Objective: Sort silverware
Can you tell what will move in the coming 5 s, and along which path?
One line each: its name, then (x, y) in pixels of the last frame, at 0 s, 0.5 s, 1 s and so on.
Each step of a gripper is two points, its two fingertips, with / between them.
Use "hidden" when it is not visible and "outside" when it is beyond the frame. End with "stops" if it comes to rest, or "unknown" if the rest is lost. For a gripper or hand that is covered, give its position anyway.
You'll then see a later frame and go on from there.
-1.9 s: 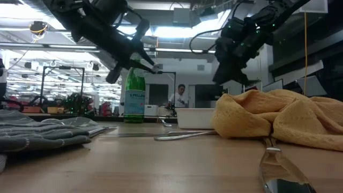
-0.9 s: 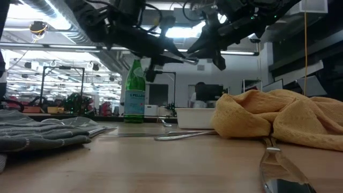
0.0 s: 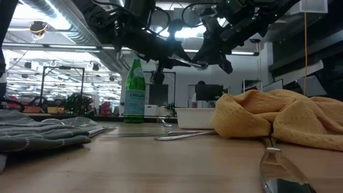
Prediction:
silver spoon: (190, 63) (194, 63) (203, 73) (199, 79) (217, 82) (240, 84) (257, 87) (262, 90) hidden hidden hidden
robot's left gripper: (192, 63)/(193, 61) (193, 62)/(194, 60) (194, 60)/(194, 58) (196, 56)/(197, 53) (198, 60)/(199, 57) (195, 66)/(196, 64) (195, 68)/(196, 66) (192, 75)/(193, 73) (169, 97)/(171, 96) (160, 110)/(164, 108) (159, 121)/(165, 117)
robot's right gripper: (194, 61)/(196, 65) (194, 62)/(196, 66) (195, 64)/(196, 67) (196, 67)/(196, 68) (231, 81)/(232, 81) (263, 96)/(263, 96) (276, 109)/(276, 108) (275, 110)/(273, 108) (274, 110)/(273, 108) (270, 109)/(269, 107) (268, 109)/(267, 107)

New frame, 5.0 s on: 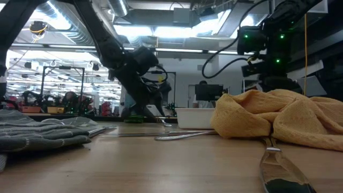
silver fork: (165, 123) (165, 123) (165, 123) (165, 123) (164, 114) (173, 92) (183, 76) (193, 60) (203, 47) (203, 46) (204, 44)
robot's left gripper: (159, 121)/(165, 117) (163, 125)/(169, 121) (166, 123)/(167, 122) (170, 122)/(170, 122) (169, 112)/(169, 112) (177, 88)/(177, 88) (194, 63)/(194, 63) (199, 48)/(199, 48) (201, 42)/(201, 42) stops
robot's right gripper: (268, 109)/(267, 107) (262, 107)/(261, 106) (262, 107)/(261, 106) (262, 107)/(262, 106) (261, 108)/(262, 107) (249, 104)/(253, 105) (215, 72)/(218, 78) (203, 44)/(204, 50) (202, 34)/(202, 41) (202, 32)/(202, 39) (197, 26)/(197, 32)

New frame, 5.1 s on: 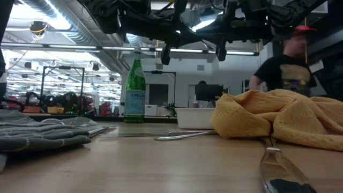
silver fork: (204, 43) (209, 54) (219, 69) (230, 81) hidden hidden hidden hidden hidden hidden hidden
robot's left gripper: (203, 39)/(203, 39) (201, 47)/(203, 41) (198, 65)/(201, 58) (195, 70)/(198, 64) (195, 70)/(198, 64) (194, 67)/(197, 62) (161, 58)/(164, 53) (101, 62)/(103, 58) (73, 82)/(70, 80) (53, 104)/(48, 103) (51, 112)/(46, 112)
robot's right gripper: (197, 28)/(197, 31) (198, 35)/(198, 35) (218, 68)/(218, 68) (230, 80)/(230, 80) (250, 101)/(250, 101) (246, 108)/(246, 108) (248, 110)/(247, 109) (247, 109)/(247, 109) (239, 108)/(239, 108) (230, 85)/(228, 85) (232, 49)/(229, 52)

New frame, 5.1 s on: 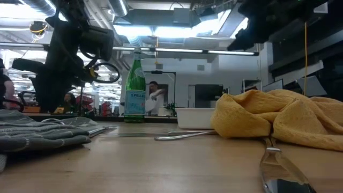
large silver spoon: (53, 122) (53, 122) (56, 121) (61, 118) (66, 112) (96, 96) (175, 35) (193, 38) (215, 57) (231, 76) (234, 80)
robot's left gripper: (51, 112)/(46, 112) (43, 120)/(36, 120) (50, 126)/(46, 126) (47, 121)/(47, 121) (57, 114)/(57, 114) (105, 94)/(105, 94) (179, 41)/(179, 41) (193, 34)/(193, 34) (211, 49)/(211, 49) (232, 72)/(232, 72) (235, 76)/(235, 76)
robot's right gripper: (232, 43)/(229, 46) (232, 33)/(229, 36) (231, 35)/(228, 38) (231, 35)/(228, 38) (231, 35)/(229, 38) (231, 35)/(229, 38) (224, 29)/(223, 34) (209, 26)/(210, 30) (221, 32)/(223, 35) (248, 51)/(252, 51) (260, 77)/(263, 77)

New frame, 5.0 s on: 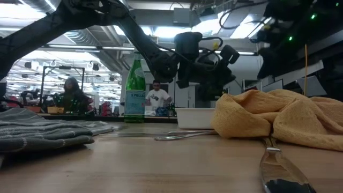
large silver spoon: (234, 80) (236, 79) (245, 80) (249, 82) (251, 85) (256, 87) (255, 90) hidden hidden hidden hidden
robot's left gripper: (235, 76)/(235, 76) (236, 75)/(237, 75) (240, 71)/(240, 71) (242, 67)/(242, 67) (247, 71)/(247, 71) (250, 75)/(251, 71) (249, 52)/(249, 48) (232, 44)/(233, 40) (167, 60)/(167, 57) (114, 53)/(114, 49) (69, 61)/(67, 57)
robot's right gripper: (260, 77)/(263, 77) (249, 81)/(251, 81) (244, 78)/(246, 79) (244, 78)/(245, 79) (250, 84)/(250, 84) (257, 89)/(257, 89) (264, 96)/(264, 96) (262, 108)/(262, 108) (263, 120)/(263, 120) (263, 123)/(262, 123) (264, 124)/(262, 122)

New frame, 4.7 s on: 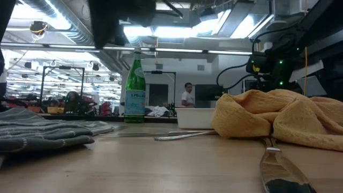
gray striped towel: (46, 133) (46, 133) (46, 133) (46, 133) (46, 133) (46, 133) (46, 133) (43, 133) (50, 134) (56, 134) (54, 135)
silver table knife: (107, 130) (107, 130) (107, 130) (107, 130) (106, 131) (106, 130) (106, 130) (106, 132) (110, 131) (115, 130) (119, 130)
robot's left gripper: (97, 48)/(96, 43) (68, 79)/(65, 76) (100, 114)/(104, 113) (109, 128)/(114, 127) (112, 126)/(117, 125) (92, 124)/(97, 124) (102, 126)/(107, 126) (105, 133)/(111, 132) (99, 132)/(103, 132) (110, 132)/(114, 132) (113, 130)/(117, 130)
robot's right gripper: (264, 124)/(262, 123) (264, 124)/(262, 122) (265, 124)/(263, 123) (272, 118)/(270, 116) (267, 108)/(264, 107) (265, 105)/(263, 104) stops

